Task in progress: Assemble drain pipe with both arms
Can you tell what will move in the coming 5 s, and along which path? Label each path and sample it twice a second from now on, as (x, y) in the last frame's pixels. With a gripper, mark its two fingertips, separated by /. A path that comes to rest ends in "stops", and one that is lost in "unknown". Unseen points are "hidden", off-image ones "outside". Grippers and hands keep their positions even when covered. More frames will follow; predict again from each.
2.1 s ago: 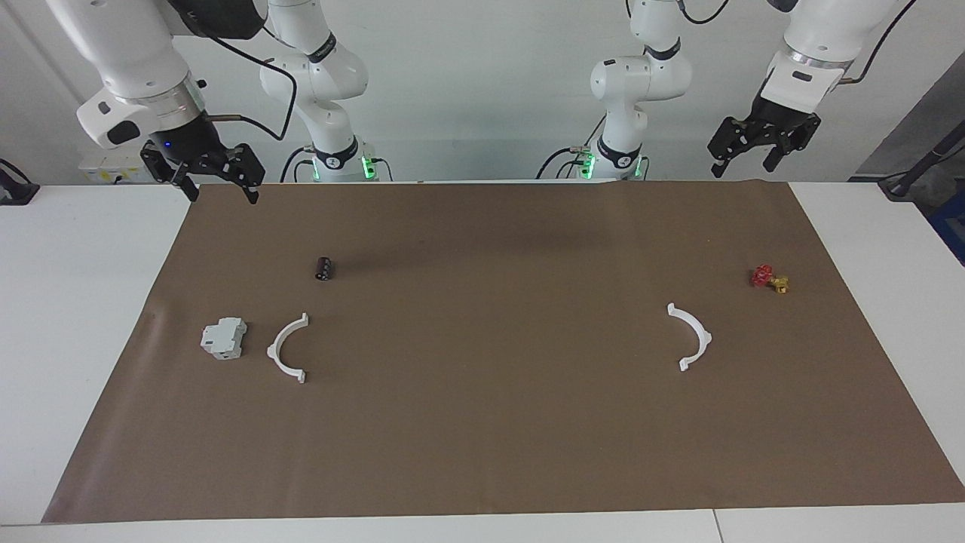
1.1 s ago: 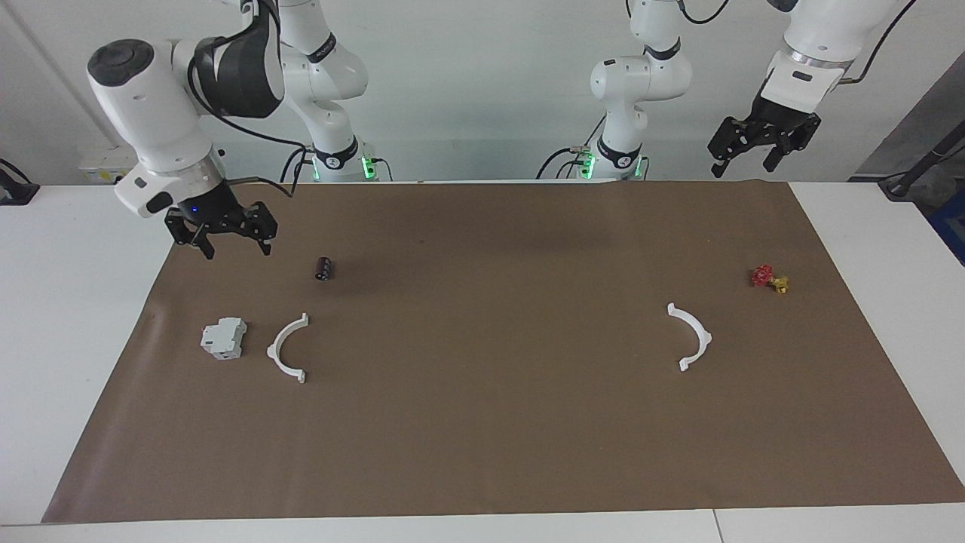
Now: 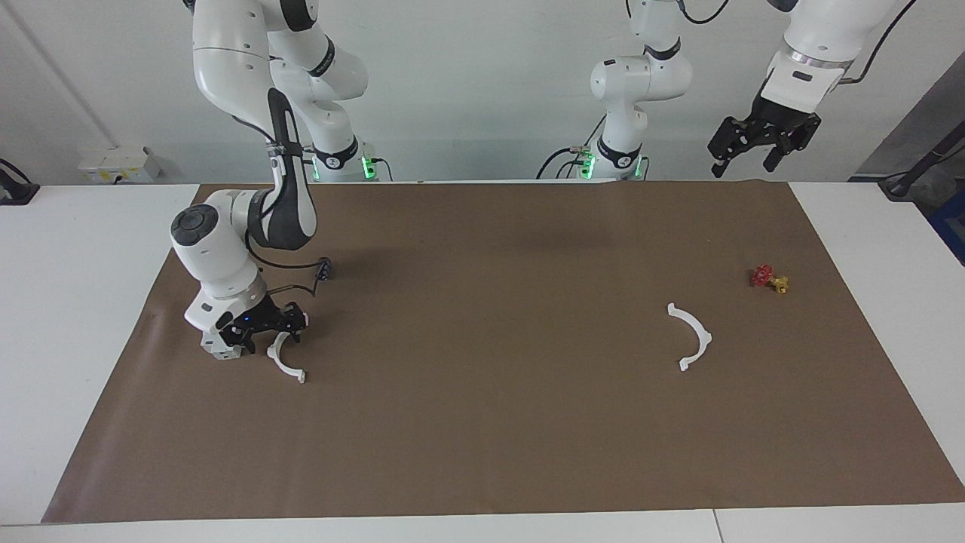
white half-ring pipe clamp: (287, 347) (289, 344) (324, 335) (397, 319) (458, 311) (479, 314) stops
robot's left gripper: (723, 171)/(771, 165) (723, 171)/(771, 165) (723, 171)/(771, 165) (723, 171)/(771, 165) (723, 171)/(771, 165) (723, 171)/(771, 165) (723, 171)/(771, 165) (723, 172)/(771, 165) (724, 209)/(770, 202) (713, 264)/(754, 255) (701, 308)/(735, 295)
robot's right gripper: (259, 351)/(294, 342) (270, 356)/(280, 353) (286, 347)/(296, 345) (387, 323)/(397, 322) (446, 311)/(455, 311) (464, 316)/(472, 316) (461, 319)/(470, 318) (454, 317)/(481, 316) (392, 303)/(438, 305) (283, 262)/(333, 265) (210, 225)/(261, 228)

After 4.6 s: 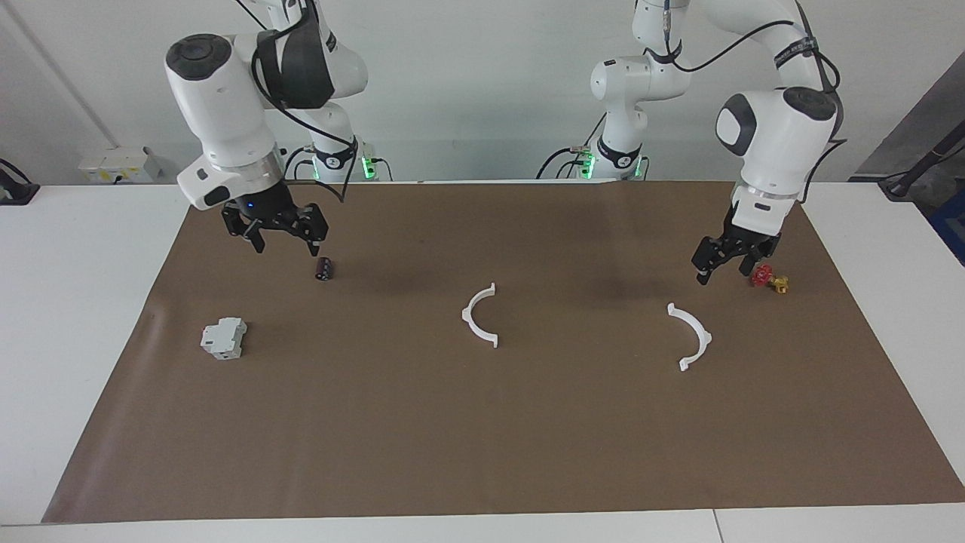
white half-ring pipe clamp: (691, 336) (691, 336) (691, 336) (691, 336) (691, 336) (688, 335) (613, 328) (563, 318) (538, 319) (524, 319) (519, 317)
robot's left gripper: (708, 280)/(747, 271) (700, 314)/(733, 300) (680, 324)/(711, 311) (680, 327)/(710, 313) (687, 327)/(700, 321) (692, 327)/(694, 325) (619, 318)/(621, 317) (564, 305)/(566, 303) (527, 304)/(529, 303) (526, 307)/(528, 305) (516, 303)/(518, 301)
robot's right gripper: (263, 249)/(313, 252) (198, 223)/(249, 226) (174, 207)/(229, 209) (180, 211)/(236, 213) (186, 207)/(242, 208) stops

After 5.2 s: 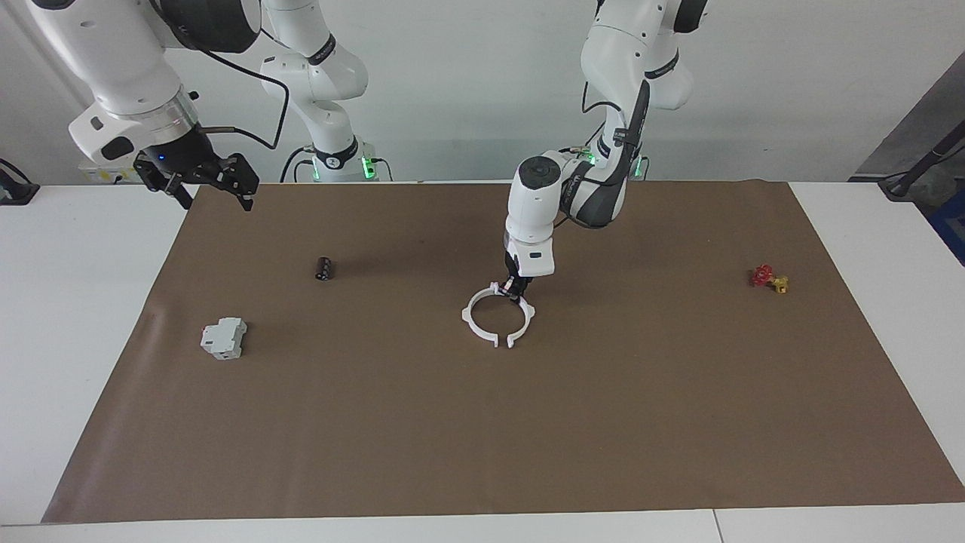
robot's left gripper: (515, 302)/(517, 300) (517, 303)/(518, 301) (518, 303)/(520, 302) (516, 303)/(517, 301) (516, 304)/(518, 303) (515, 304)/(517, 302) (514, 304)/(516, 302) (514, 305)/(517, 302) (504, 310)/(527, 290) (508, 312)/(533, 290) (588, 292)/(617, 268)

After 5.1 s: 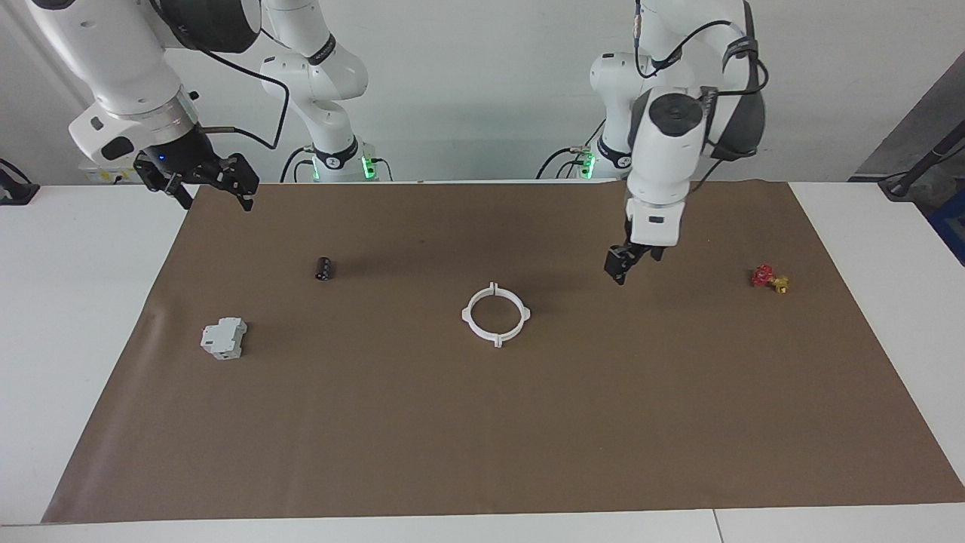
robot's left gripper: (623, 281)/(657, 259) (742, 233)/(786, 222) (746, 211)/(794, 205) (720, 211)/(769, 207) (722, 188)/(771, 184) (720, 193)/(770, 189) (722, 196)/(772, 192) (724, 196)/(774, 192) (724, 199)/(775, 194) stops

